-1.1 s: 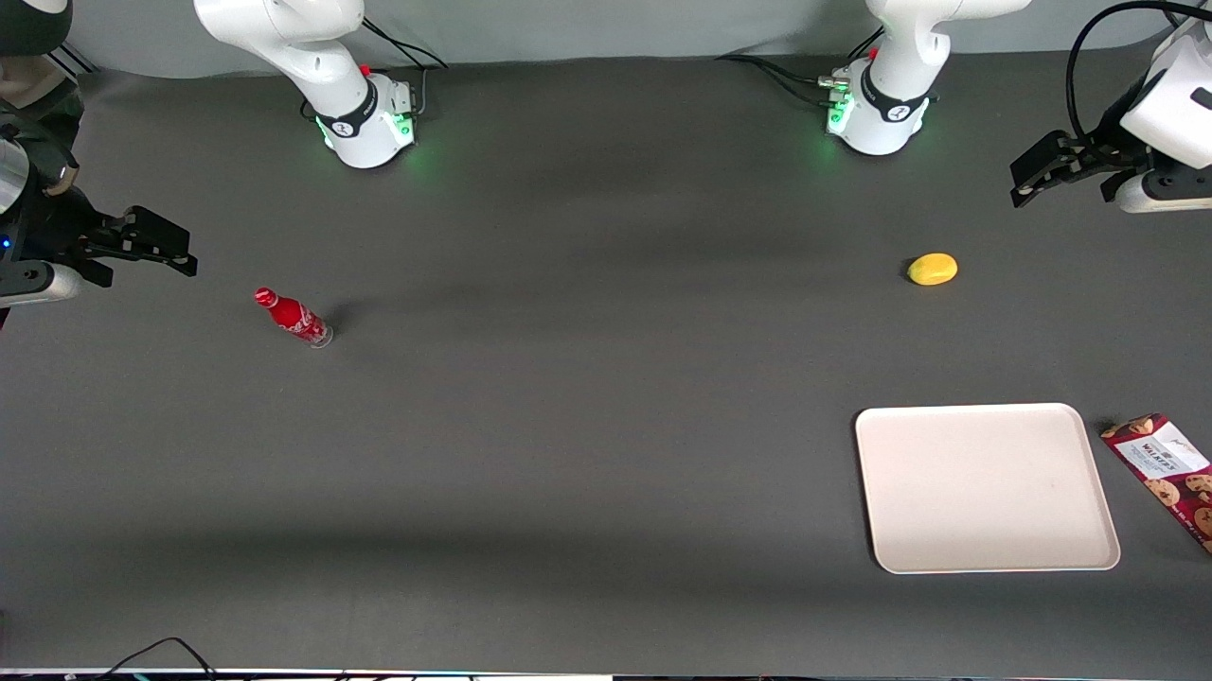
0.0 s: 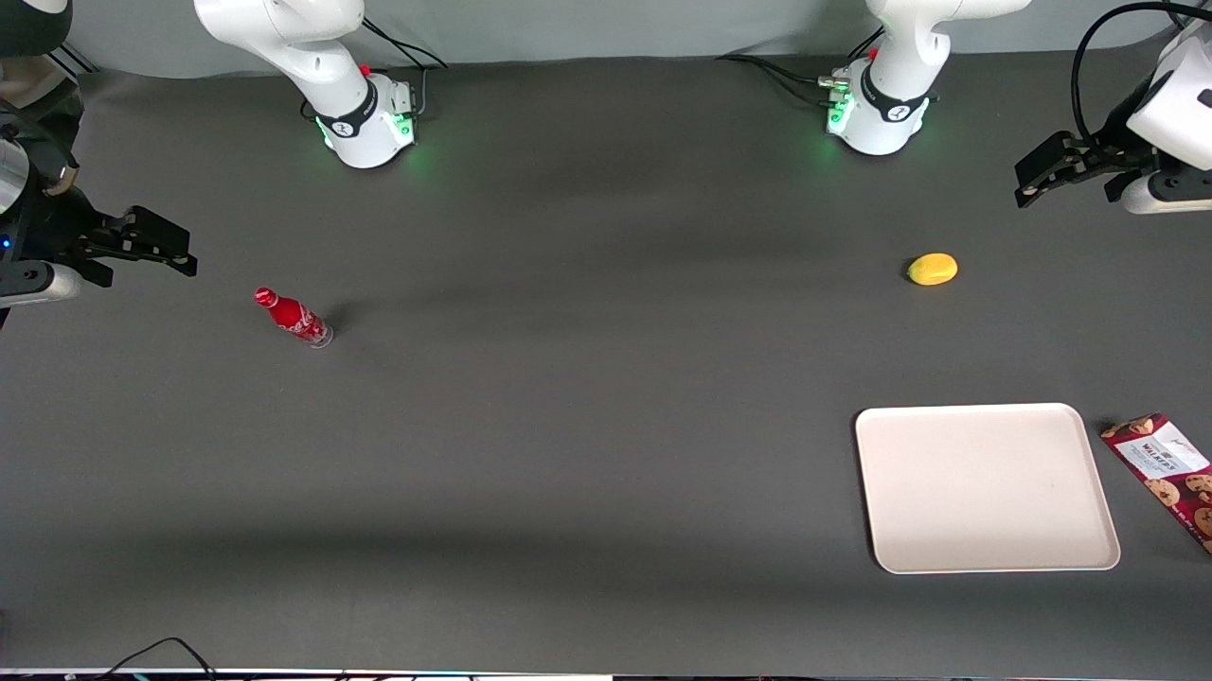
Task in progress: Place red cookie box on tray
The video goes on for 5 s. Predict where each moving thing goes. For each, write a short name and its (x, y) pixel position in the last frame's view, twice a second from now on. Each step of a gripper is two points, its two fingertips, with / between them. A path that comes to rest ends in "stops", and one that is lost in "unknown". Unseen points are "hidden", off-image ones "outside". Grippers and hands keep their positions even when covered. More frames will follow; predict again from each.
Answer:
red cookie box: (1184, 484) (1184, 484) (1184, 484) (1184, 484) (1184, 484) (1184, 484) (1184, 484) (1184, 484) (1187, 483) (1205, 472) hidden
right gripper: (1019, 204)/(1017, 187) (1021, 204)/(1019, 187) (1074, 222)/(1071, 207) (1132, 242)/(1127, 229) outside outside (1178, 494)/(1182, 486) (1169, 493)/(1174, 485) (1176, 489)/(1182, 482) outside outside

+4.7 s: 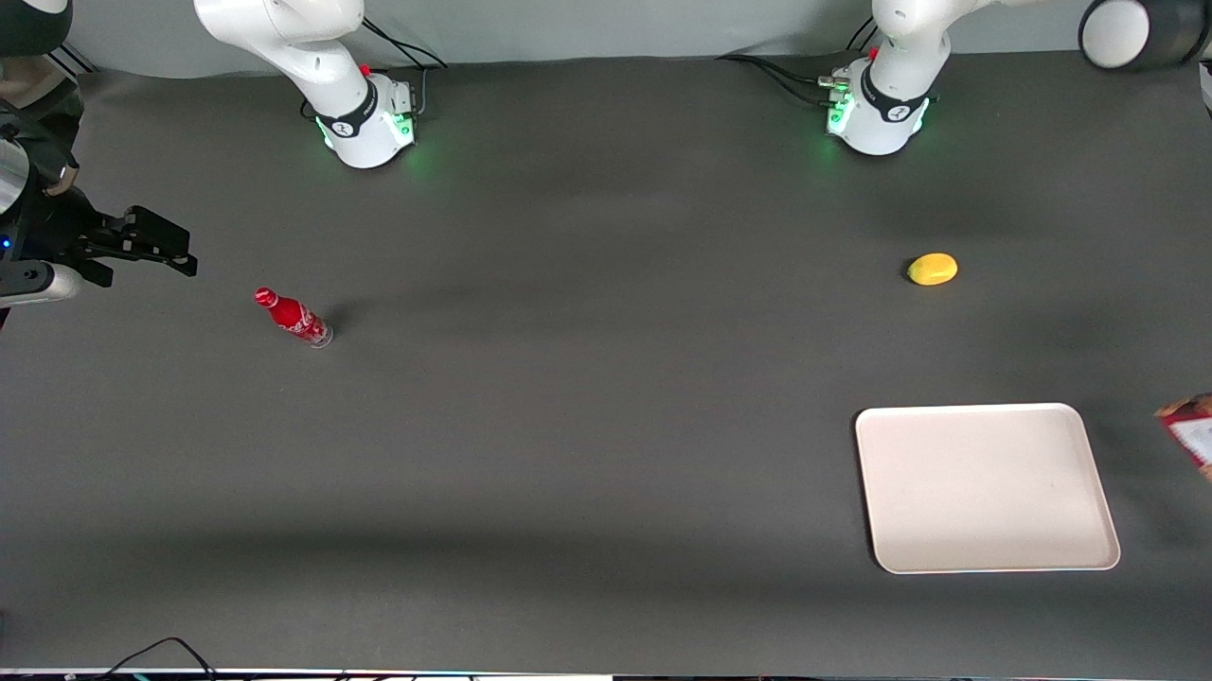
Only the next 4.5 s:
red cookie box: (1210, 467) hidden (1206, 433) (1148, 471) (1101, 483) (1093, 484) (1087, 484) stops
right gripper: outside outside outside (1129, 467)/(1125, 450) (1082, 480)/(1080, 464) (1072, 482)/(1070, 467) (1065, 483)/(1063, 469) (1057, 484)/(1055, 471) (1139, 405)/(1135, 391) (1105, 300)/(1101, 286)

